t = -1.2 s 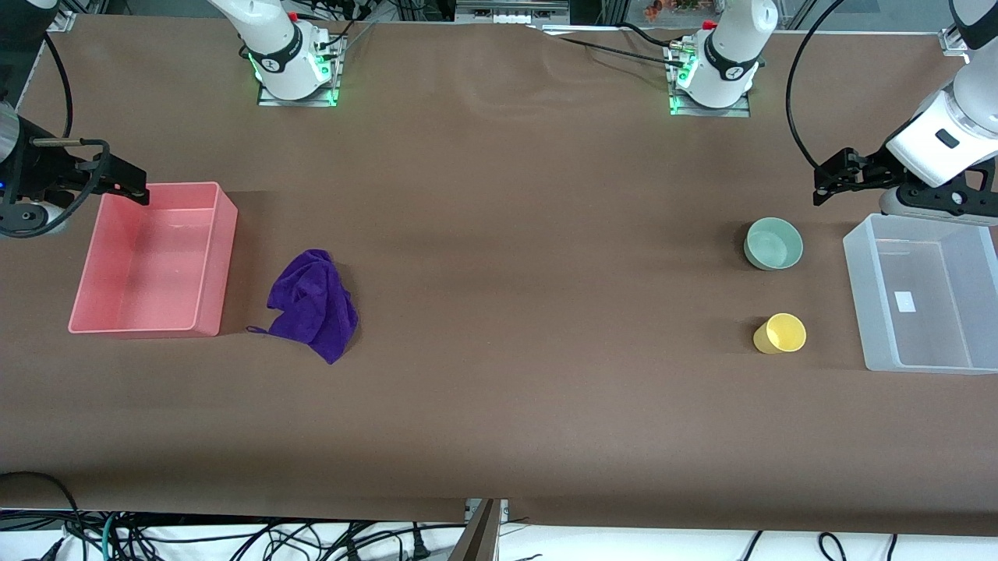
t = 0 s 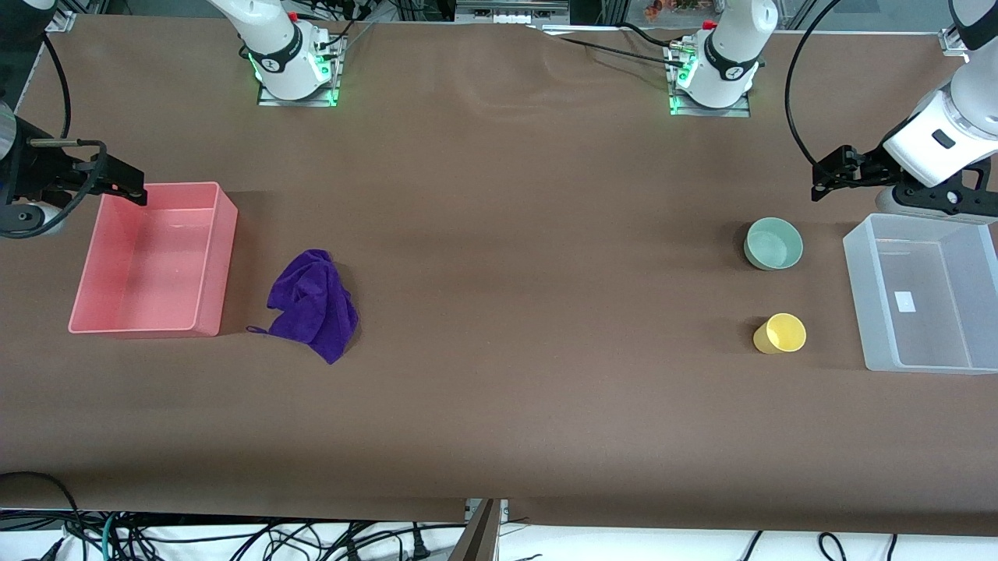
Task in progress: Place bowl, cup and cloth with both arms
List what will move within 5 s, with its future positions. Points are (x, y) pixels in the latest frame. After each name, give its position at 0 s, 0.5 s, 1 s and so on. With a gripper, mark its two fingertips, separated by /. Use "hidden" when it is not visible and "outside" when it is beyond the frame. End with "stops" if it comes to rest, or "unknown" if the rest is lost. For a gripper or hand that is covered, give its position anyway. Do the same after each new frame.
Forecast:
purple cloth: (312, 305) (312, 305) (312, 305) (312, 305) (312, 305) (314, 305) (280, 296) (211, 277) (140, 249) (145, 247) (168, 254)
green bowl: (773, 243) (773, 243) (773, 243) (773, 243) (773, 243) (775, 245) (823, 244) (903, 240) (923, 275) (915, 291) (915, 291)
robot's left gripper: (816, 196)/(877, 203) (809, 188)/(868, 196) (811, 186)/(865, 196) (809, 234)/(852, 252) (783, 252)/(818, 273) (789, 262)/(799, 269) (822, 251)/(823, 252) (935, 258)/(936, 259) (946, 301)/(947, 302) (935, 302)/(959, 318) (886, 306)/(933, 330)
robot's right gripper: (72, 203)/(141, 199) (80, 209)/(148, 205) (168, 261)/(221, 256) (254, 297)/(298, 288) (307, 303)/(347, 290) (323, 300)/(349, 291) (319, 295)/(323, 294) (200, 264)/(204, 262) (112, 232)/(115, 230) (119, 239)/(137, 232) (86, 244)/(136, 226)

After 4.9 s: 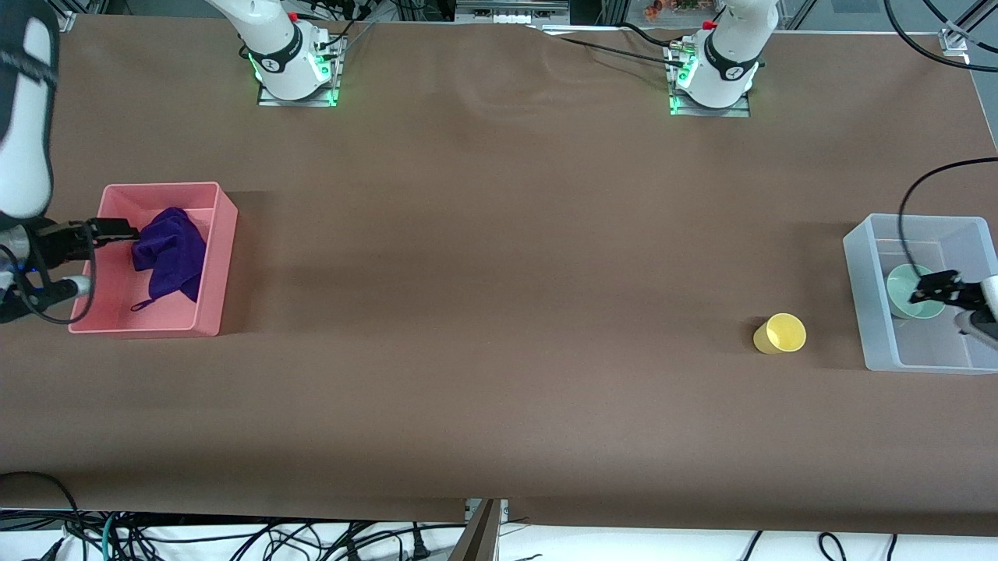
yellow cup: (780, 333) (780, 333) (780, 333) (799, 326) (860, 304) (931, 278) (922, 285) stops
robot's left gripper: (916, 298)/(962, 326) (805, 315)/(842, 334) (792, 331)/(811, 341) (802, 338)/(803, 339) (900, 303)/(901, 304) (968, 284)/(969, 285) (945, 277)/(970, 288) (928, 242)/(981, 268) (869, 216)/(927, 241) (854, 223)/(916, 235) (837, 201)/(898, 206)
robot's right gripper: (94, 252)/(136, 235) (55, 217)/(116, 197) (16, 197)/(88, 182) (43, 196)/(113, 187) stops

